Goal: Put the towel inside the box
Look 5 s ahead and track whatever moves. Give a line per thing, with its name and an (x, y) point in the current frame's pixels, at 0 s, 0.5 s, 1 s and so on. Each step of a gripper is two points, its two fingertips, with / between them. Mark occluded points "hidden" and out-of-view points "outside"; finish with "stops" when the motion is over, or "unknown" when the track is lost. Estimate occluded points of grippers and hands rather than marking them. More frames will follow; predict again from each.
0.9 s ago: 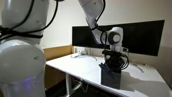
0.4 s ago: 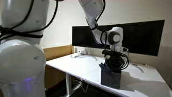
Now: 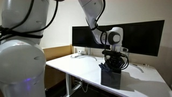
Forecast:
gripper: (115, 73)/(111, 71) (115, 73)/(111, 71) (115, 73)/(111, 71) (117, 72)/(109, 69) (118, 71)/(109, 68) (120, 69)/(110, 66) (122, 64)/(112, 62) (124, 60)/(113, 58) (123, 56)/(112, 55) (117, 54)/(107, 53) (110, 54)/(101, 53)

